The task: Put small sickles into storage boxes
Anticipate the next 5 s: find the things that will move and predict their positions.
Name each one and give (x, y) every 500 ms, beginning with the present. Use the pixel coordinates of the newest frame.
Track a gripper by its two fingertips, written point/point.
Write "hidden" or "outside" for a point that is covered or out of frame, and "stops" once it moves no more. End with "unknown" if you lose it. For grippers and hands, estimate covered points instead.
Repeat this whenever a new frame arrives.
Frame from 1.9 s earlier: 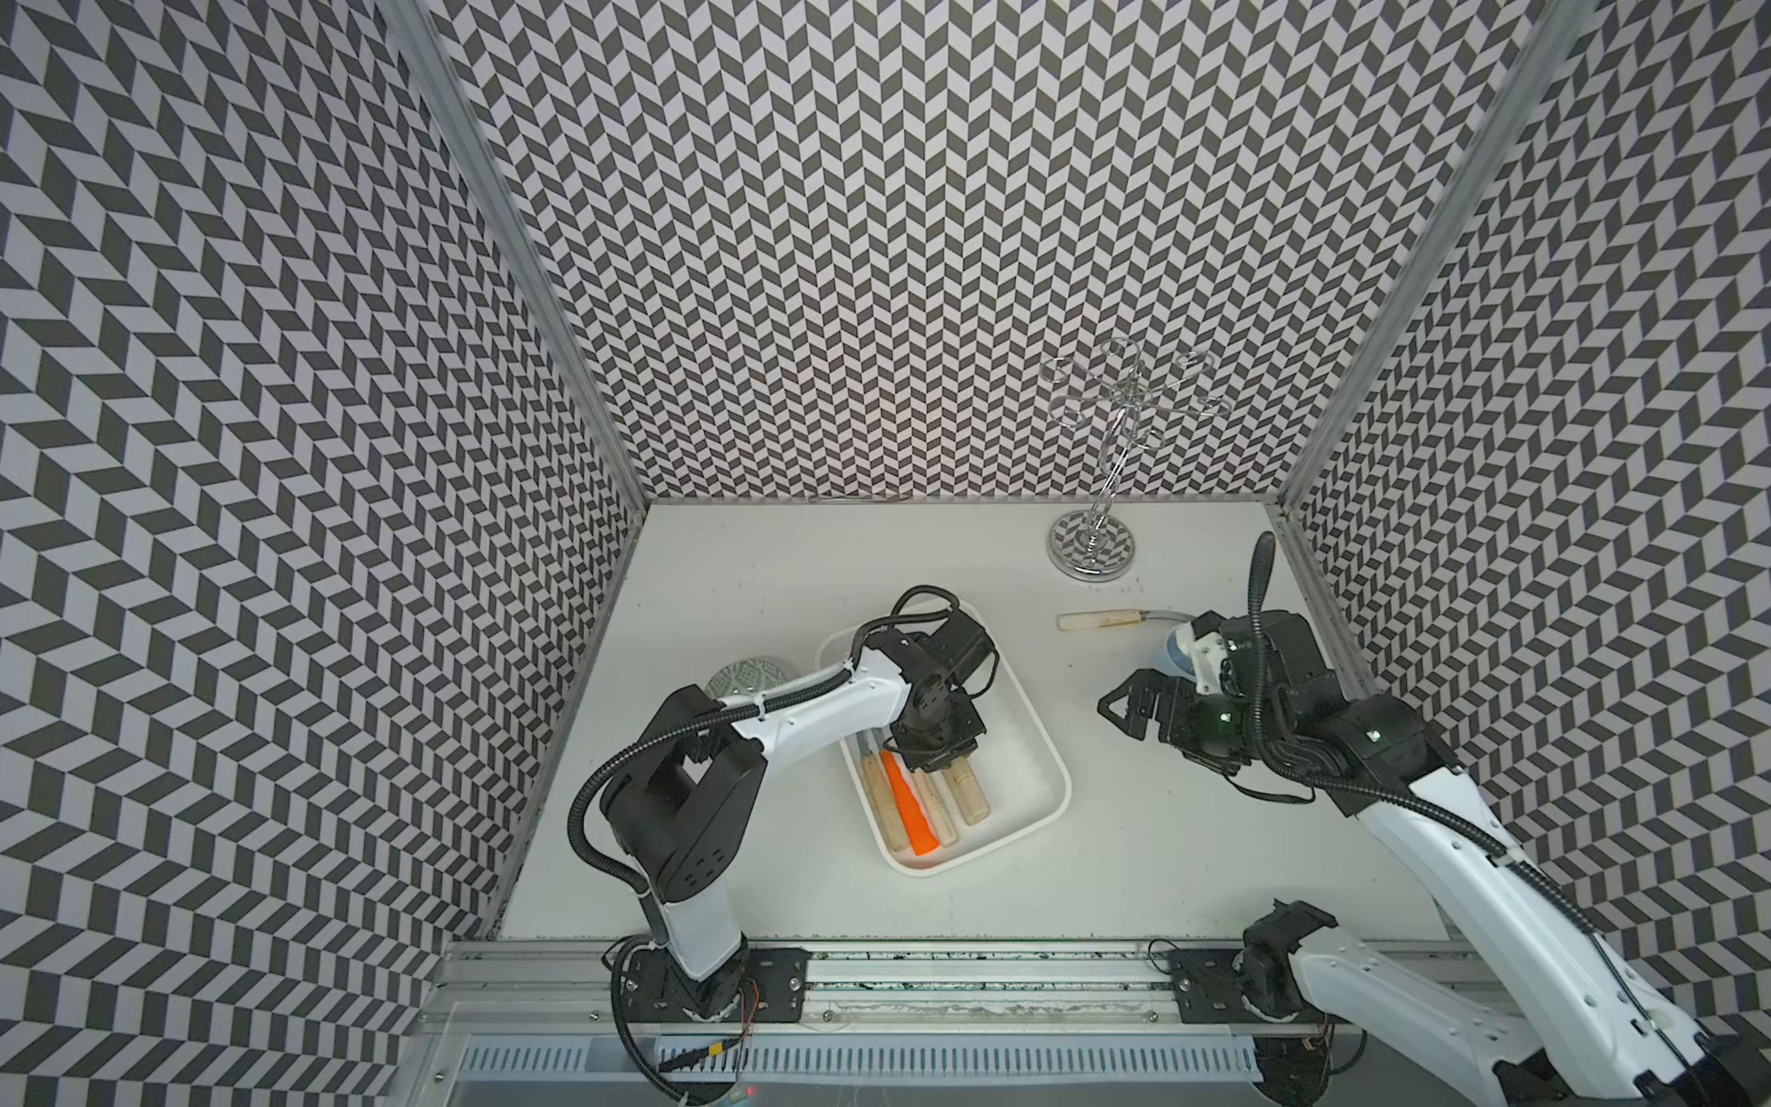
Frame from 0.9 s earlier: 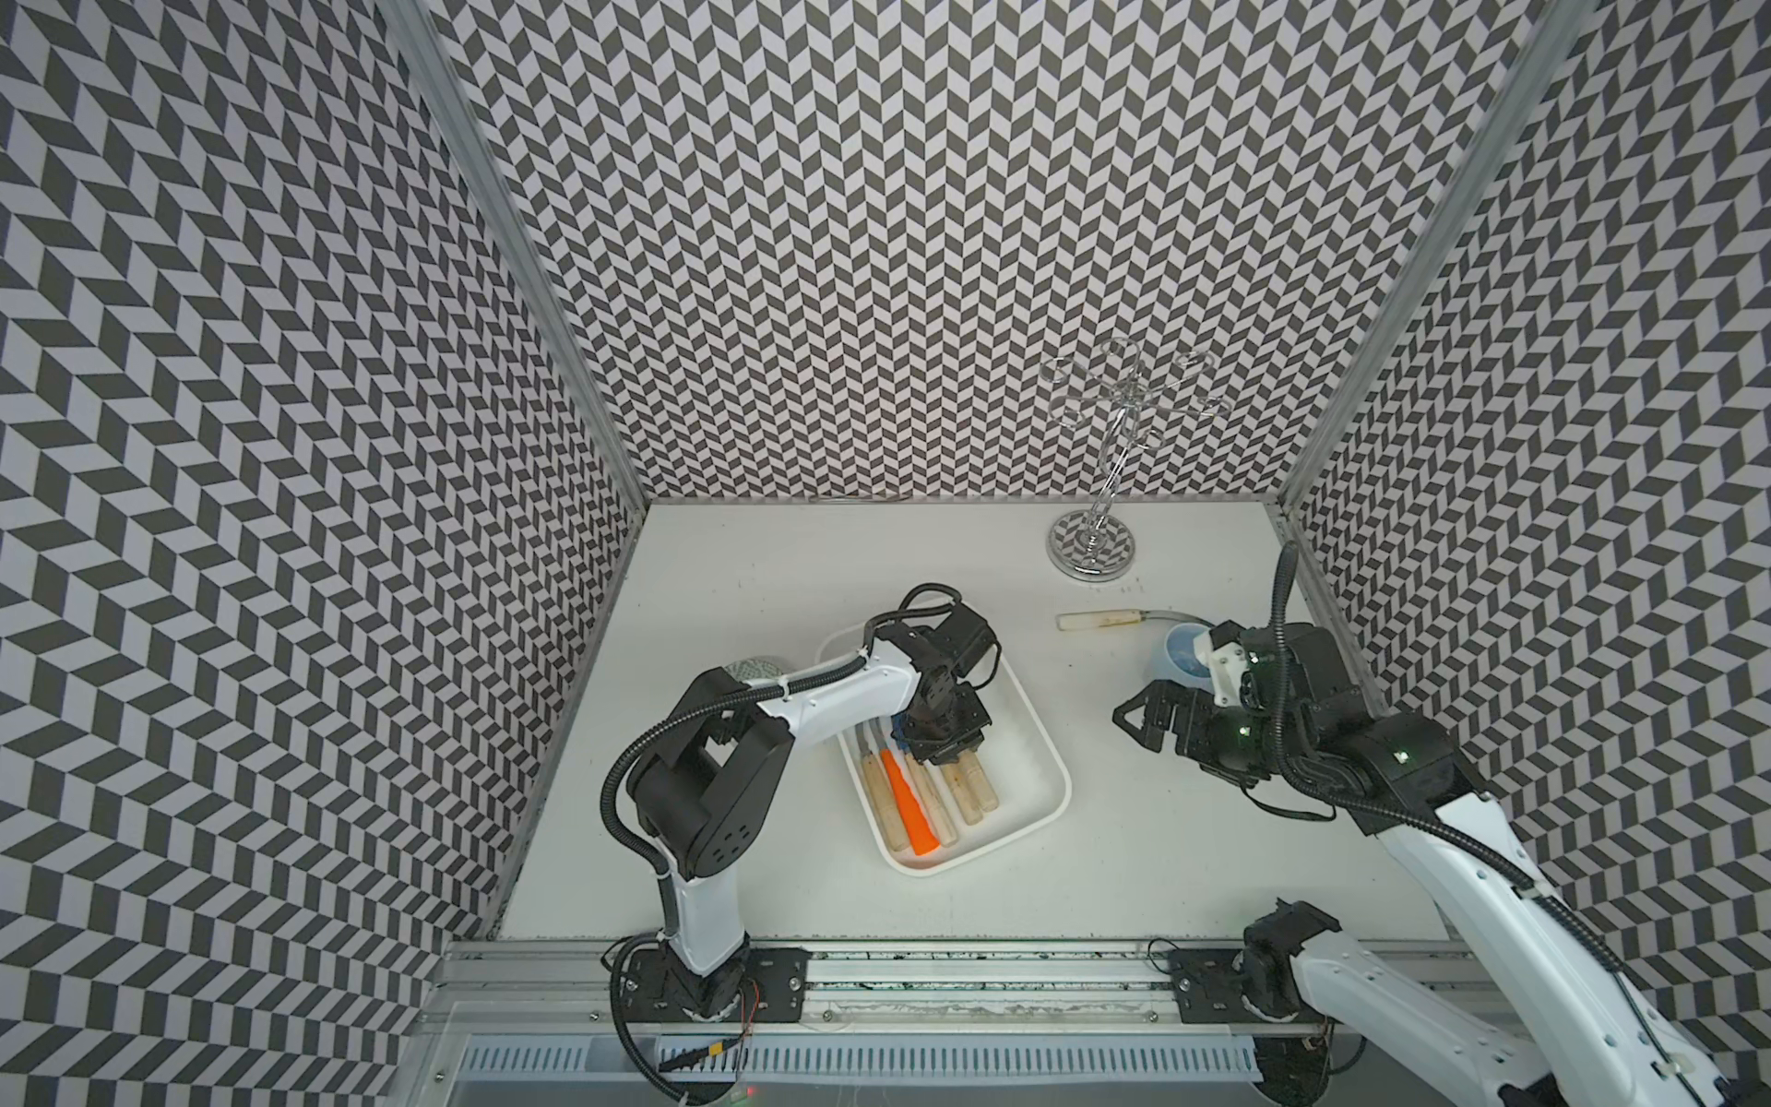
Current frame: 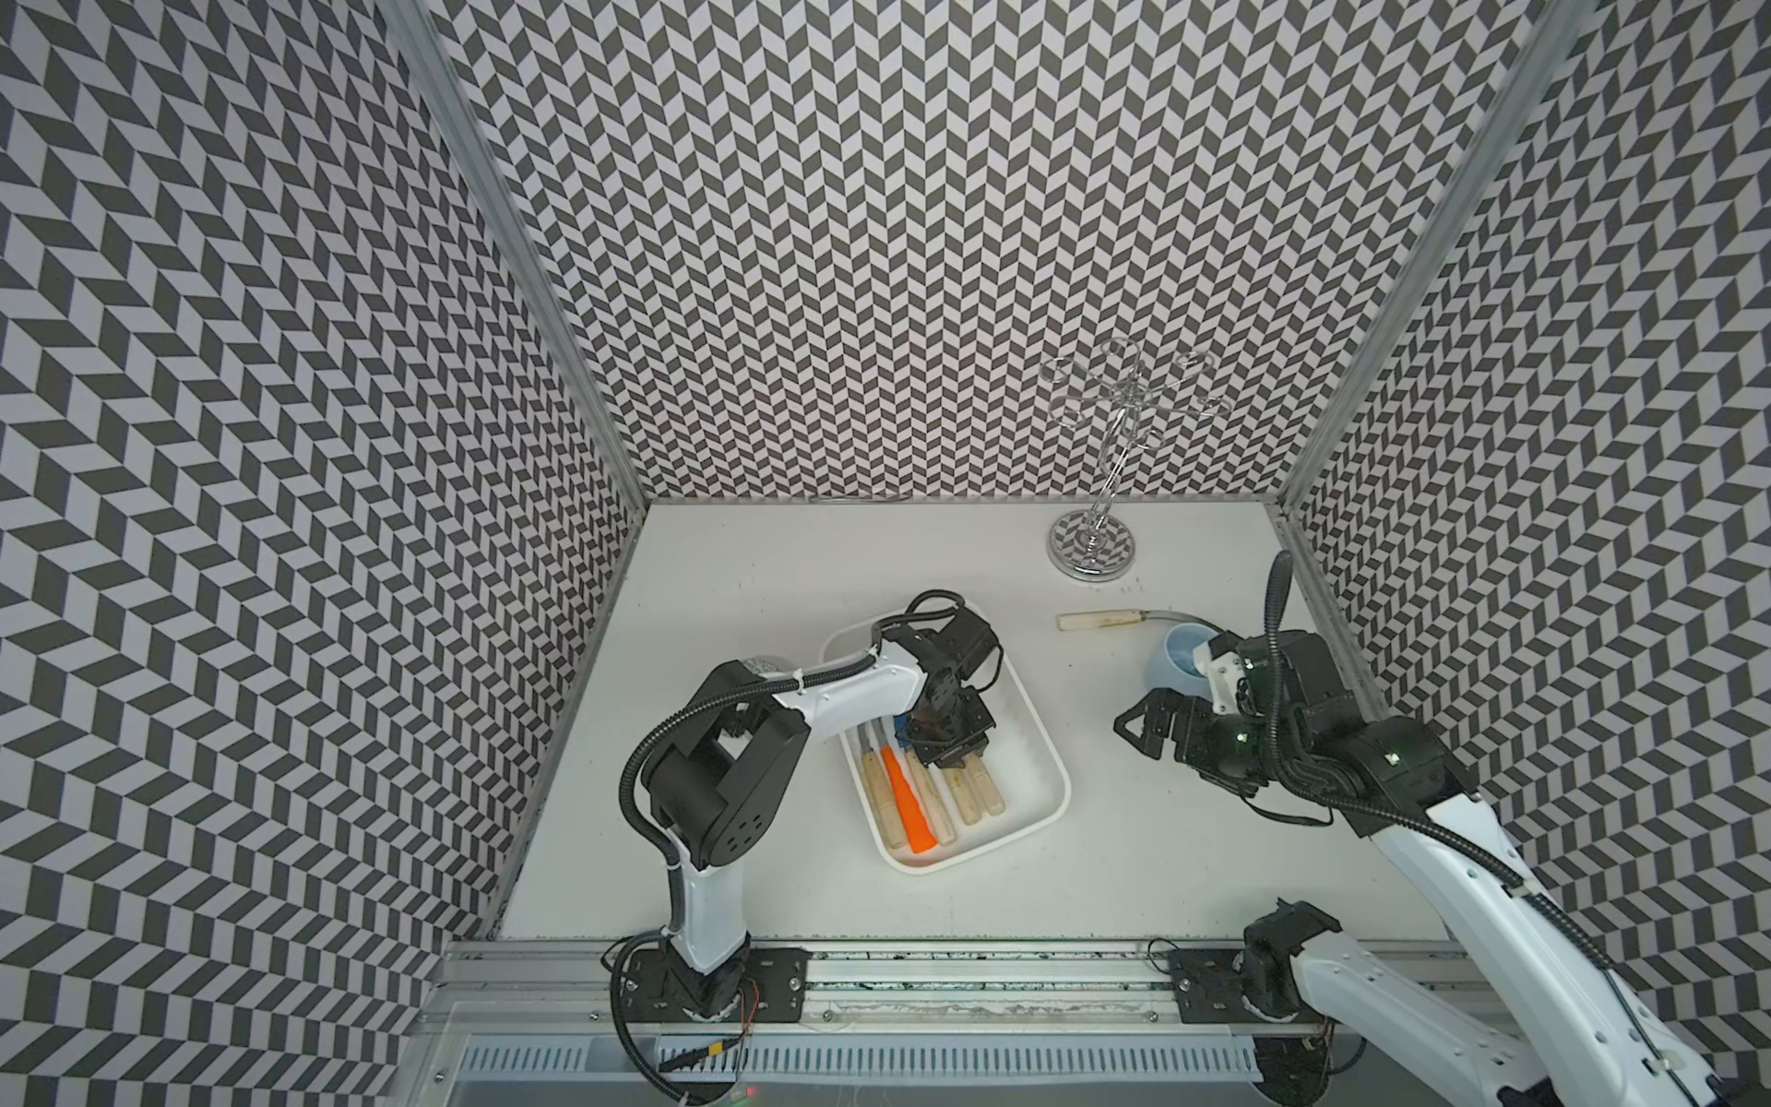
robot's left gripper: (967, 764)/(981, 755) (966, 765)/(980, 757) (963, 767)/(987, 753) (966, 747)/(1004, 727) (936, 703)/(998, 673) (903, 669)/(966, 654) (873, 623)/(939, 610) (855, 621)/(920, 605) (847, 619)/(913, 603) stops
robot's right gripper: (1117, 725)/(1179, 754) (1116, 726)/(1179, 755) (1117, 728)/(1179, 757) (1114, 725)/(1176, 754) (1121, 684)/(1185, 728) (1111, 624)/(1162, 684) (1094, 621)/(1148, 668) (1073, 623)/(1123, 656) (1058, 613)/(1104, 648) (1067, 605)/(1108, 644) (1074, 602)/(1110, 640)

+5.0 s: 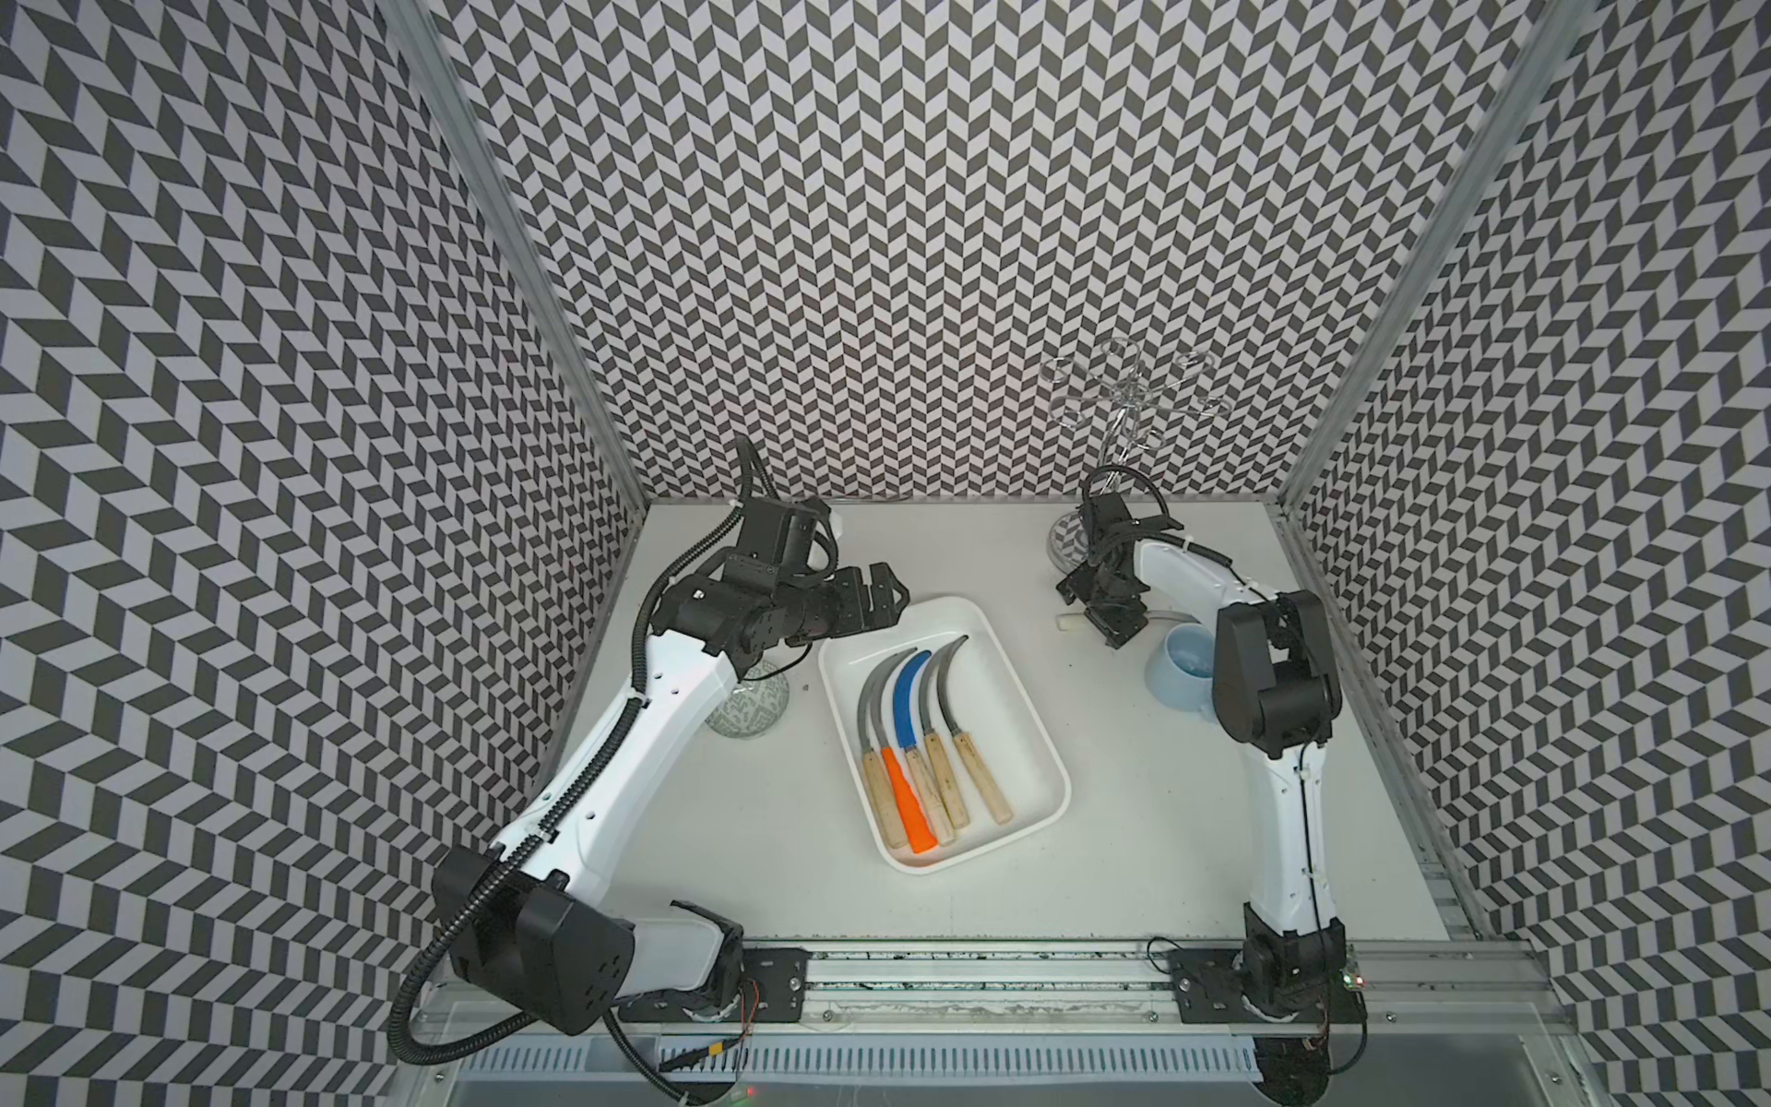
small sickle with pale wooden handle: (1135, 620) (1135, 617) (1135, 615) (1132, 613) (1129, 612) (1129, 612) (1129, 612) (1129, 612) (1127, 607) (1118, 610) (1100, 643)
robot's left gripper: (840, 612)/(907, 596) (840, 611)/(906, 595) (841, 612)/(906, 595) (839, 613)/(904, 595) (838, 612)/(903, 595) (836, 615)/(901, 596) (840, 618)/(904, 599) (839, 622)/(903, 603) (840, 633)/(902, 612) (836, 649)/(898, 628) (833, 678)/(897, 660)
robot's right gripper: (1074, 602)/(1110, 640) (1077, 612)/(1112, 642) (1085, 618)/(1113, 642) (1095, 627)/(1113, 642) (1101, 632)/(1112, 641) (1101, 632)/(1112, 641) (1105, 632)/(1116, 640) (1112, 640)/(1124, 648) (1103, 626)/(1115, 634) (1096, 626)/(1109, 635) (1079, 659)/(1094, 668)

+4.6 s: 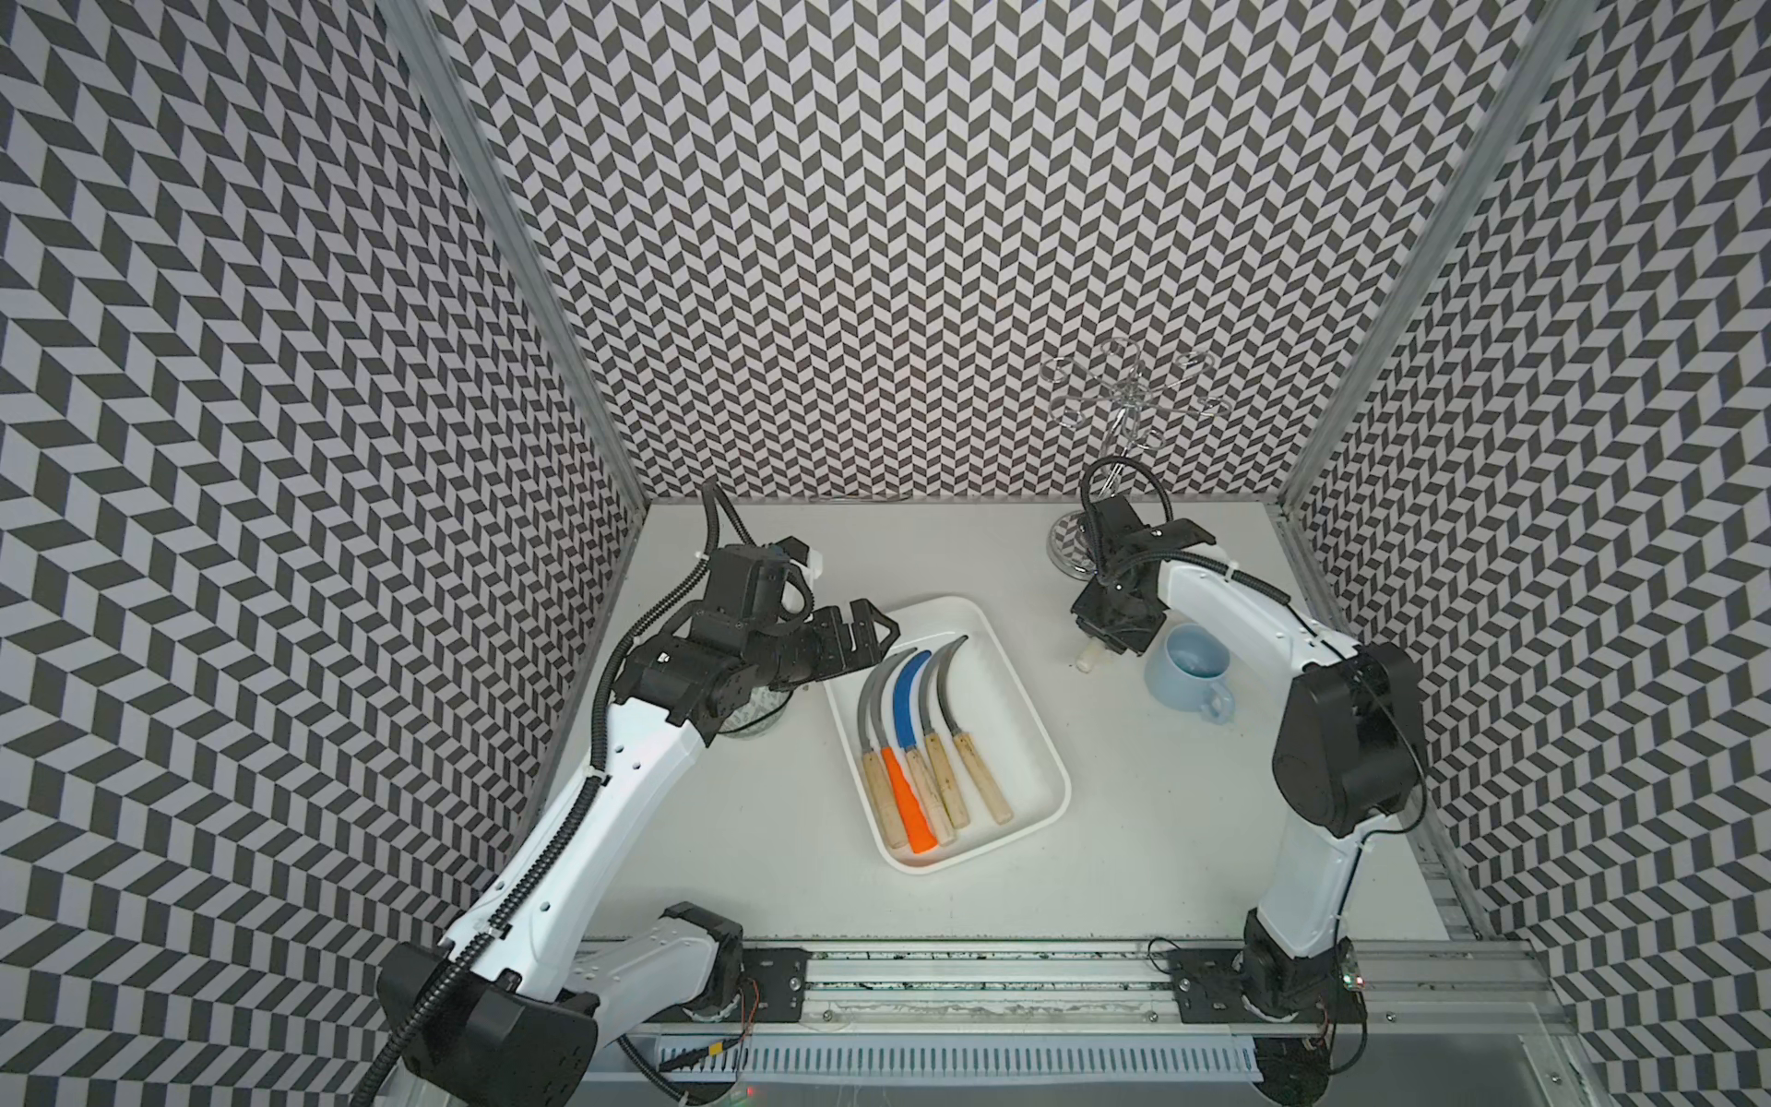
small sickle with pale wooden handle: (1115, 614) (1096, 650) (1071, 681) (1029, 700) (988, 719) (945, 739) (927, 753) (941, 744) (950, 738) stops
robot's left gripper: (836, 651)/(898, 631) (831, 683)/(896, 665) (827, 692)/(891, 669) (815, 711)/(879, 681) (791, 727)/(854, 692) (757, 760)/(818, 718) (745, 779)/(804, 732) (749, 771)/(808, 722) (754, 761)/(813, 713) (760, 756)/(819, 709) (768, 746)/(828, 701)
robot's right gripper: (1094, 634)/(1107, 643) (1072, 670)/(1087, 679) (1054, 700)/(1071, 707) (1032, 722)/(1050, 723) (984, 754)/(1002, 749) (947, 794)/(963, 785) (938, 801)/(954, 792) (946, 794)/(962, 787) (953, 786)/(968, 779) (961, 784)/(976, 777) (966, 778)/(981, 771)

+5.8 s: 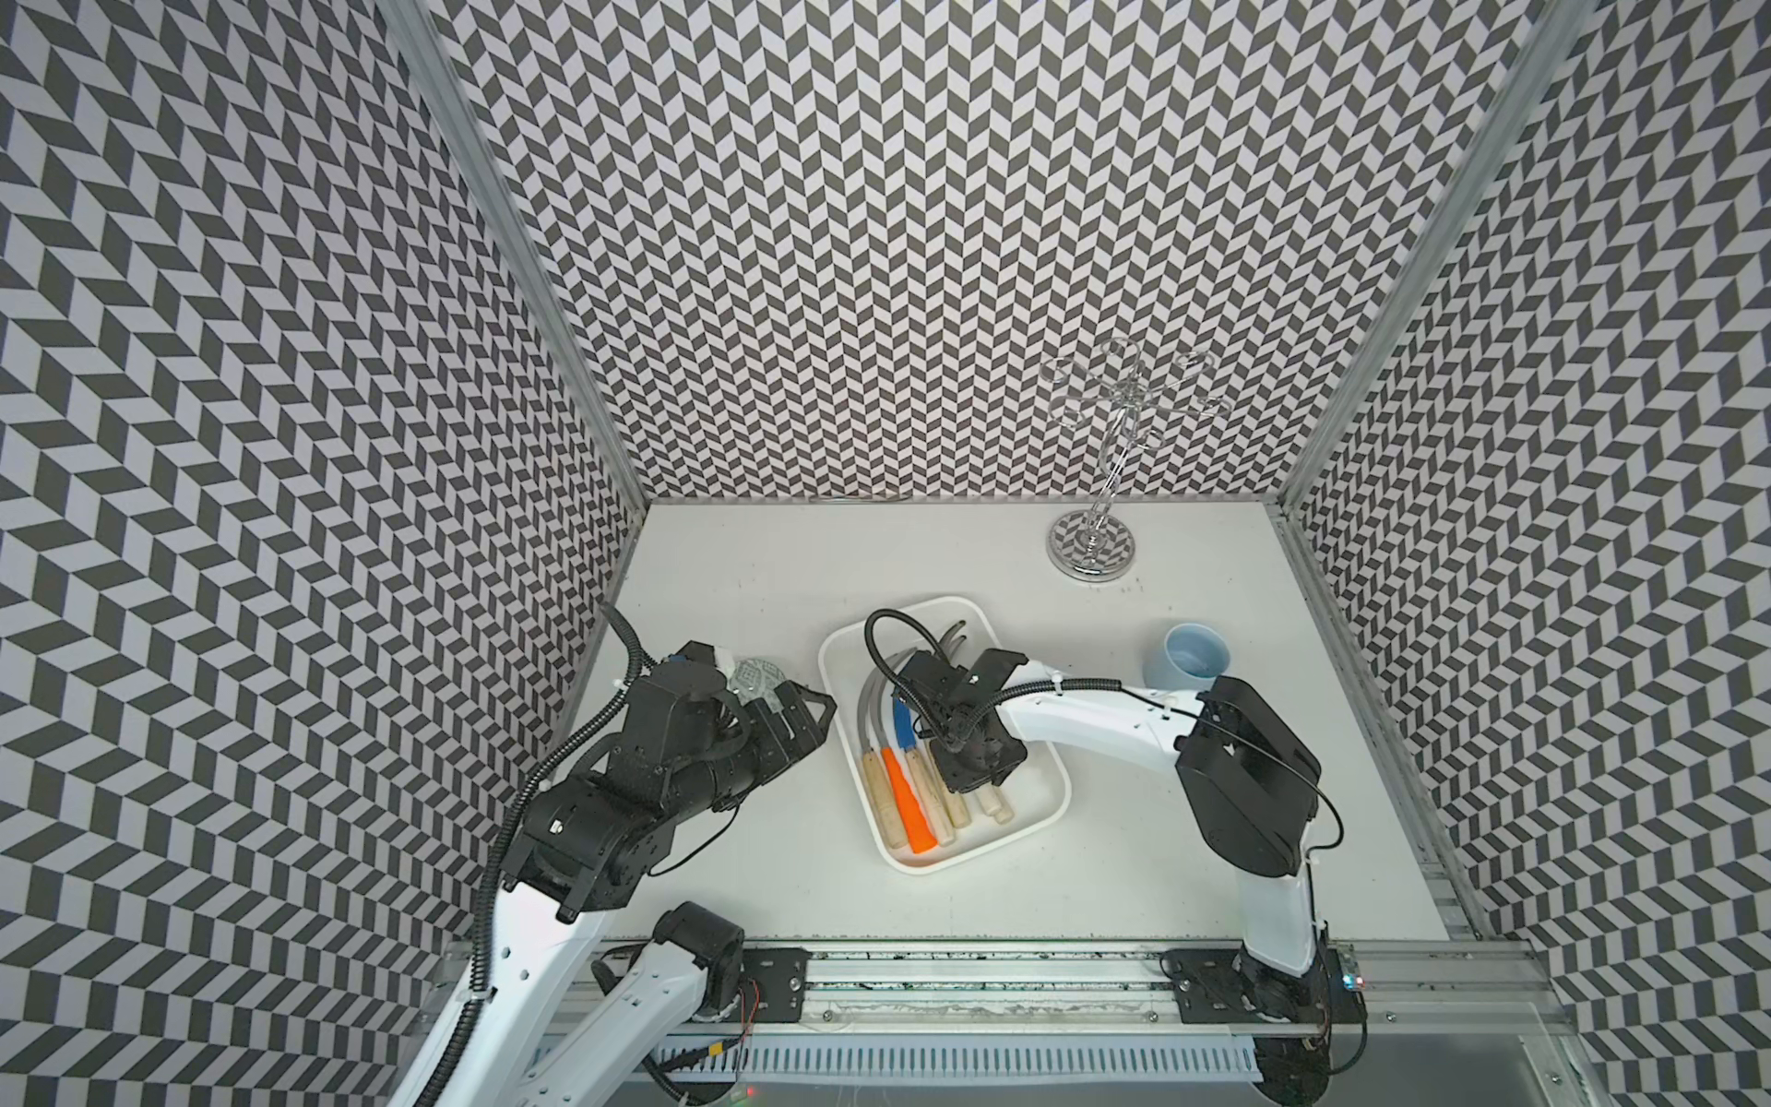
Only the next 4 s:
robot's left gripper: (773, 747)/(833, 702) (775, 745)/(834, 700) (778, 742)/(836, 697) (779, 741)/(836, 696) (774, 740)/(830, 693) (761, 693)/(819, 646) (702, 598)/(778, 573) (646, 682)/(717, 655) (714, 646)/(783, 642)
robot's right gripper: (966, 776)/(981, 769) (964, 777)/(978, 770) (958, 780)/(982, 769) (951, 781)/(1001, 759) (945, 751)/(1011, 725) (953, 676)/(1021, 657) (1167, 585)/(1243, 599) (1261, 640)/(1344, 675) (1211, 669)/(1283, 690)

